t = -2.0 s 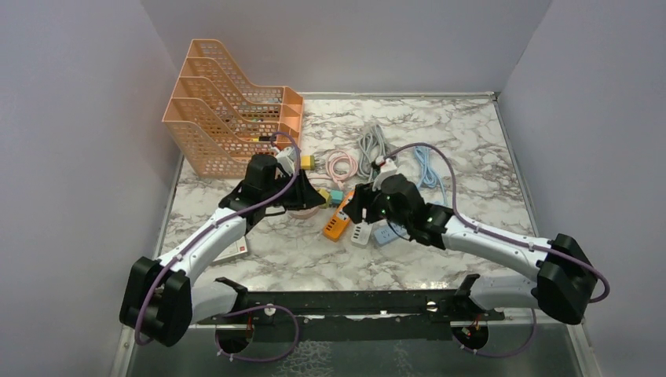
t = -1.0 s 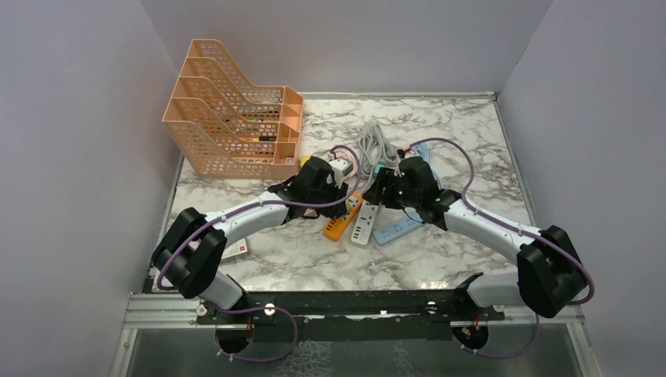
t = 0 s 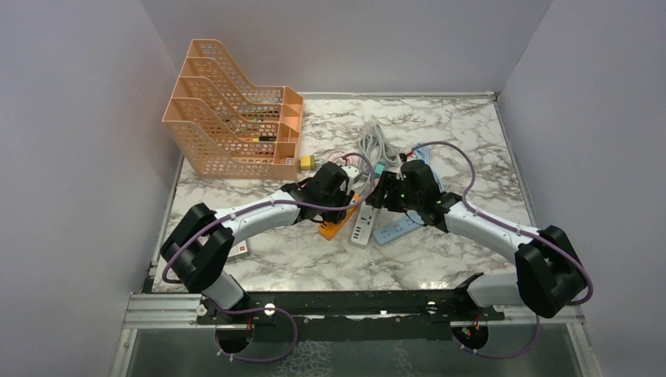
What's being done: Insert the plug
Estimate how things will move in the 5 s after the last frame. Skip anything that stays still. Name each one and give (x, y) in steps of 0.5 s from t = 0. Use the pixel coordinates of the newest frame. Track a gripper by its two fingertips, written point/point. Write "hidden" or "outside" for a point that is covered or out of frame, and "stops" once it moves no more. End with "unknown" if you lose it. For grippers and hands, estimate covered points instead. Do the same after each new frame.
orange power strip: (339, 217) (339, 218) (329, 229) stops
robot's left gripper: (339, 213)/(344, 217) (339, 217)/(345, 221) (328, 231)/(334, 234) (328, 234)/(334, 237) (325, 219)/(345, 230) (319, 191)/(341, 197) (321, 200)/(340, 202) (321, 197)/(341, 198) (321, 192)/(342, 190) (338, 190)/(355, 185) (353, 196)/(359, 194)
robot's right gripper: (368, 199)/(381, 201) (368, 200)/(381, 202) (369, 196)/(381, 198) (371, 193)/(384, 195) (373, 189)/(386, 192) (372, 181)/(385, 182) (374, 185)/(388, 184) (377, 187)/(387, 187) (369, 178)/(379, 176) (354, 198)/(358, 190) (353, 203)/(356, 195)

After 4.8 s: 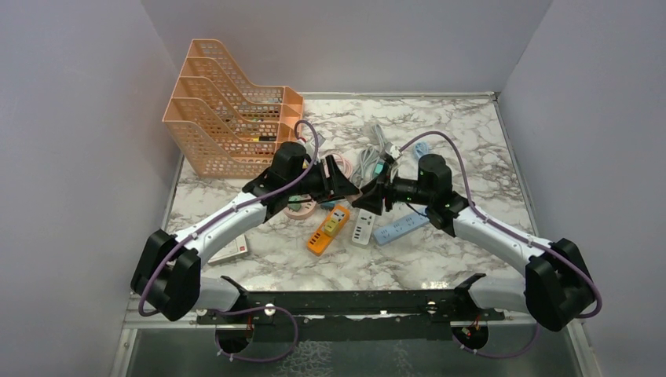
robot's left gripper: (349, 195)/(359, 191) (352, 198)/(357, 196) (342, 199)/(348, 198) (360, 208)/(367, 209) (363, 212)/(370, 214) (366, 212)/(373, 214) (360, 213)/(367, 216) (355, 213)/(361, 216) (356, 214)/(362, 218) (356, 213)/(362, 216) (354, 198)/(376, 209)
robot's right gripper: (353, 202)/(356, 194) (351, 203)/(358, 191) (364, 183)/(378, 180) (377, 190)/(391, 196) (383, 192)/(396, 198) (384, 191)/(397, 198) (385, 191)/(397, 198) (386, 192)/(398, 199) (386, 192)/(399, 199) (389, 194)/(401, 200) (392, 192)/(406, 198)

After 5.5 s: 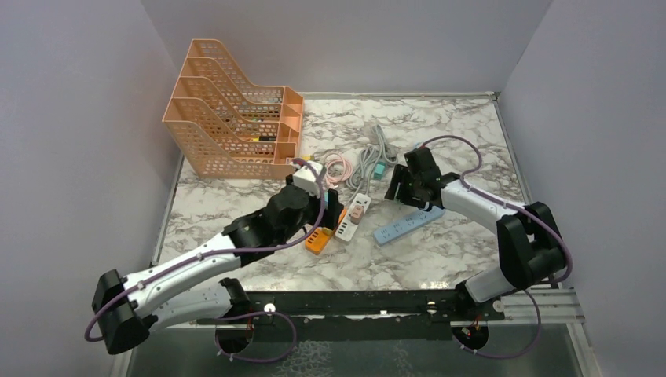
green plug: (399, 195) (399, 195) (399, 195) (399, 195) (396, 193) (384, 187) (379, 185) stops
robot's left gripper: (320, 196)/(344, 206) (301, 191)/(328, 198) (300, 191)/(327, 198) (301, 194)/(330, 201) (309, 197)/(338, 204) (335, 196)/(361, 206) (365, 191)/(386, 200) (376, 182)/(390, 186) (379, 183)/(389, 185) (378, 183)/(389, 185) (383, 187)/(386, 188)
robot's right gripper: (387, 196)/(404, 201) (385, 196)/(403, 201) (390, 194)/(406, 199) (391, 191)/(406, 196) (392, 192)/(401, 197) (378, 177)/(383, 185) (381, 176)/(384, 186) (380, 179)/(382, 189) (379, 180)/(381, 190) stops

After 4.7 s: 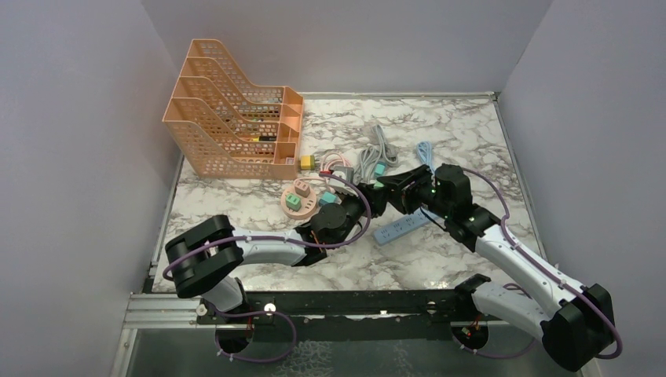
green plug: (378, 185) (376, 188) hidden hidden hidden hidden (383, 225) stops
robot's left gripper: (378, 184)/(389, 186) (380, 187)/(385, 189) (365, 195)/(371, 198) (374, 210)/(378, 214) (385, 221)/(388, 226) (384, 222)/(386, 227) (387, 222)/(389, 227) (386, 224)/(389, 229) (386, 225)/(389, 230) (384, 229)/(387, 234) (382, 230)/(386, 235)
robot's right gripper: (379, 181)/(380, 192) (377, 180)/(382, 198) (392, 188)/(407, 197) (416, 197)/(432, 206) (442, 202)/(453, 211) stops

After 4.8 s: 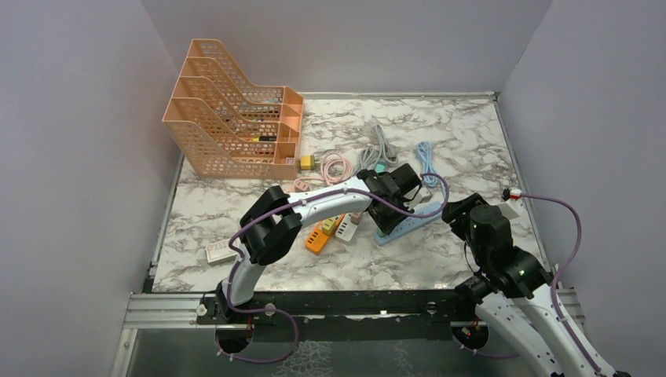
teal plug: (380, 169) (380, 169) hidden hidden (379, 170) (378, 172) (375, 169) (367, 162) (361, 153) stops
robot's left gripper: (383, 230)/(387, 234) (382, 230)/(386, 235) (383, 220)/(393, 235) (347, 179)/(364, 190) (306, 176)/(330, 182) (307, 175)/(332, 181) (309, 177)/(333, 182) (319, 176)/(344, 179) (328, 161)/(346, 160) (348, 152)/(355, 155) (358, 156)/(361, 158)
robot's right gripper: (445, 204)/(456, 214) (445, 204)/(455, 214) (448, 197)/(459, 207) (421, 190)/(434, 197) (375, 169)/(391, 173) (373, 167)/(384, 170) (378, 168)/(383, 169) (373, 158)/(377, 160) (362, 151)/(363, 151) stops

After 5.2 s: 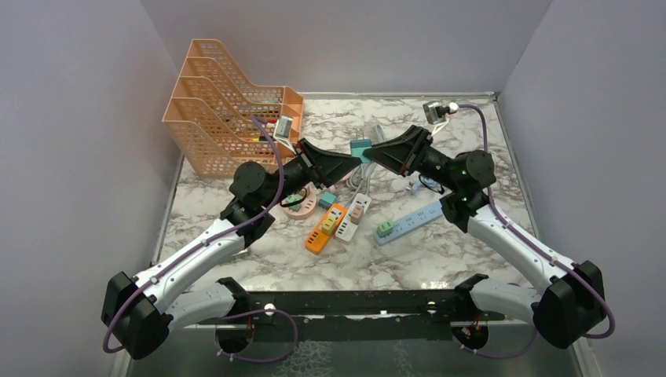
teal plug: (360, 151) (360, 160) (362, 178) (361, 193) (361, 190) (360, 184) (364, 164) (367, 146) (368, 140) (370, 143) (368, 150)
robot's left gripper: (359, 157)/(361, 159) (356, 165)/(359, 168) (356, 180)/(358, 185) (355, 193)/(356, 199) (355, 196)/(356, 201) (355, 191)/(357, 200) (357, 157)/(364, 168) (357, 148)/(361, 154) (367, 147)/(368, 151) stops
robot's right gripper: (364, 152)/(363, 151) (359, 158)/(360, 149) (362, 189)/(361, 177) (363, 190)/(362, 184) (362, 194)/(360, 187) (361, 189)/(360, 185) (371, 159)/(371, 155) (377, 142)/(376, 139) (376, 137)/(376, 134) (378, 141)/(378, 138) (376, 145)/(380, 142)

